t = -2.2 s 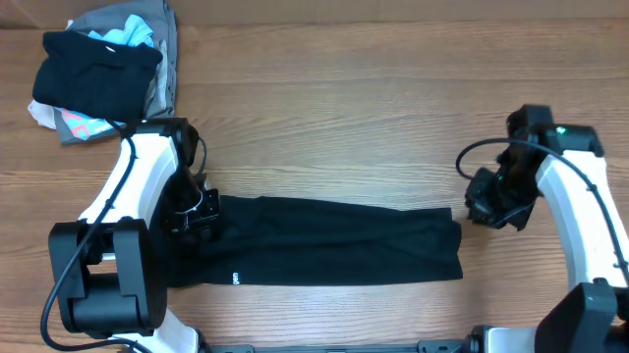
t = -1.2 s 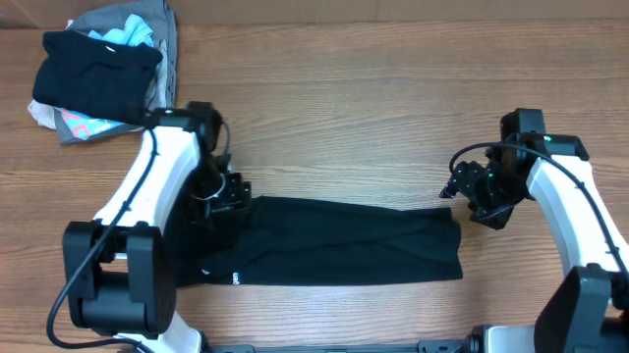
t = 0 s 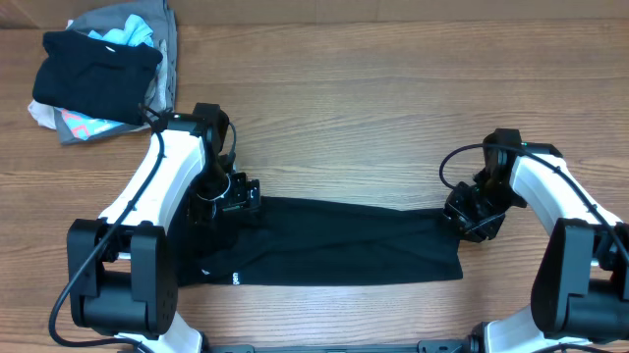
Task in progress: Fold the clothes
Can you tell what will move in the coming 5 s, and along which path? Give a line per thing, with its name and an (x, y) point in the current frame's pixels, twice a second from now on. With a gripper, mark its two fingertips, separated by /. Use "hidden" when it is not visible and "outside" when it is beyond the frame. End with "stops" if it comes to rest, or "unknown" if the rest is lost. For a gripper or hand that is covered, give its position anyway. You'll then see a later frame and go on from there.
robot's left gripper: (215, 225)/(257, 216) (215, 226)/(258, 216) (215, 225)/(258, 215) (215, 225)/(258, 216) (215, 225)/(258, 216) (215, 225)/(258, 216) (215, 226)/(258, 217) (214, 226)/(255, 218) (218, 229)/(243, 224) (230, 220)/(247, 217) (245, 217)/(263, 214)
robot's right gripper: (439, 225)/(455, 237) (435, 209)/(456, 225) (436, 207)/(450, 219) (435, 212)/(450, 224) (431, 214)/(446, 225) (429, 222)/(443, 231) (443, 240)/(443, 240) (452, 253)/(457, 256) (424, 246)/(449, 256) (415, 230)/(438, 240) (409, 230)/(432, 242)

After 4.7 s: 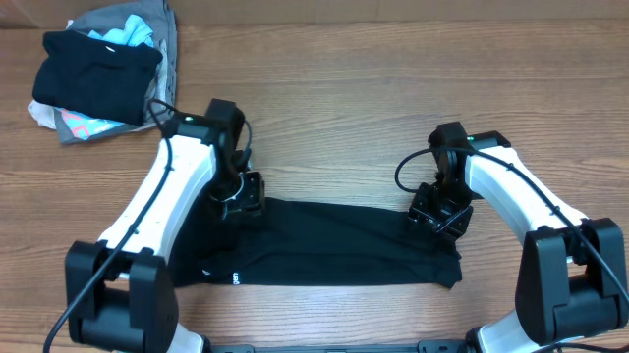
black garment: (309, 242) (309, 242) (307, 243) (305, 243) (305, 242) (304, 242) (303, 242) (300, 242) (286, 241) (279, 240) (279, 240)
robot's left gripper: (236, 220)/(261, 216) (245, 220)/(262, 217) (242, 252)/(254, 250) (196, 264)/(207, 262) (213, 238)/(223, 237) (250, 250)/(258, 249) (233, 258)/(241, 255) (224, 258)/(235, 252) (198, 260)/(209, 252) (179, 248)/(193, 240) (190, 248)/(206, 240)
robot's right gripper: (411, 229)/(433, 240) (409, 230)/(432, 241) (409, 230)/(432, 242) (412, 234)/(430, 242) (392, 234)/(408, 240) (379, 248)/(386, 251) (398, 246)/(400, 247) (399, 229)/(404, 232) (400, 199)/(414, 206) (413, 202)/(431, 210) (408, 224)/(422, 230)

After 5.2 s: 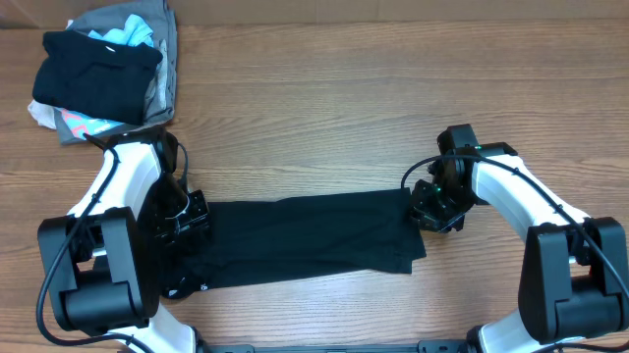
black garment: (279, 240) (279, 240) (280, 238) (281, 238) (282, 237) (282, 237) (283, 237) (290, 240) (296, 240) stops
robot's left gripper: (190, 248)/(208, 240) (189, 248)/(209, 239) (189, 247)/(209, 238) (188, 247)/(210, 237) (188, 237)/(200, 231) (206, 220)/(221, 216) (218, 245)/(232, 240) (206, 244)/(223, 238) (187, 225)/(202, 220) (207, 206)/(224, 200) (245, 222)/(249, 221)
robot's right gripper: (406, 221)/(419, 227) (406, 223)/(411, 225) (408, 210)/(410, 211) (407, 194)/(410, 195) (418, 203)/(424, 206) (394, 202)/(398, 203) (397, 235)/(399, 236) (422, 243)/(424, 244) (447, 234)/(447, 235) (445, 195)/(454, 199) (417, 206)/(420, 207)

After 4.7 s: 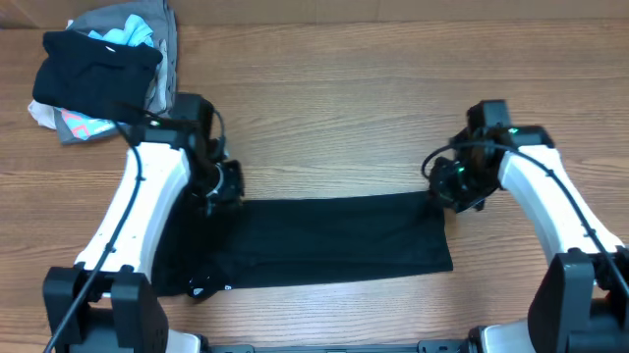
black garment: (296, 240) (296, 240) (296, 240) (290, 234) (290, 234) (290, 234) (290, 234) (290, 234) (293, 234) (302, 233) (309, 232)
robot's left gripper: (233, 207)/(240, 205) (245, 227)/(250, 226) (224, 235)/(233, 233) (201, 216)/(223, 209) (187, 191)/(235, 176) (187, 196)/(236, 180) (187, 193)/(236, 177) stops
robot's right gripper: (426, 199)/(430, 201) (417, 203)/(418, 204) (422, 203)/(423, 204) (440, 181)/(442, 182) (479, 158)/(505, 177) (444, 215)/(459, 233) (426, 224)/(435, 243) (428, 237)/(429, 238) (440, 232)/(440, 232) (473, 216)/(473, 217) (481, 214)/(488, 220)

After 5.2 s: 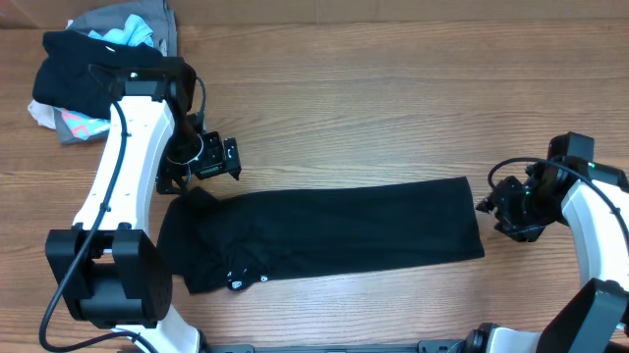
black garment: (313, 231) (313, 231) (313, 231) (313, 232) (314, 233) (320, 232) (303, 233) stops
robot's right gripper: (477, 209)/(495, 226) (467, 191)/(496, 215) (455, 197)/(480, 218) (448, 213)/(461, 226) (460, 229)/(460, 230) (463, 222)/(464, 222) (406, 229)/(407, 229) (376, 230)/(391, 234) (379, 195)/(428, 211) (430, 193)/(464, 214) (409, 229)/(426, 243)

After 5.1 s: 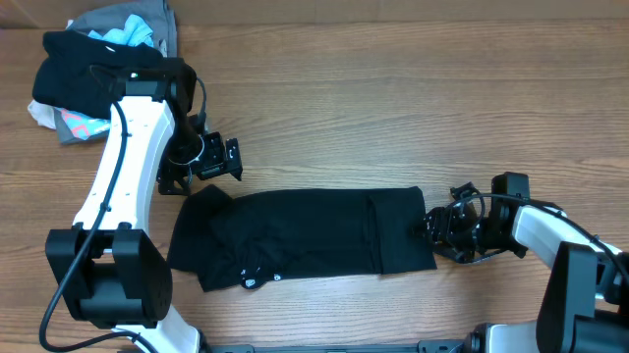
black garment: (300, 233) (303, 232) (318, 227) (302, 230) stops
robot's right gripper: (408, 232)/(423, 244) (423, 234)/(424, 234) (432, 223)/(432, 223) (386, 230)/(388, 230) (363, 237)/(378, 238) (358, 190)/(374, 194) (380, 185)/(380, 185) (366, 198)/(366, 198) (370, 182)/(374, 183) (352, 208)/(356, 209) (348, 220)/(349, 221)

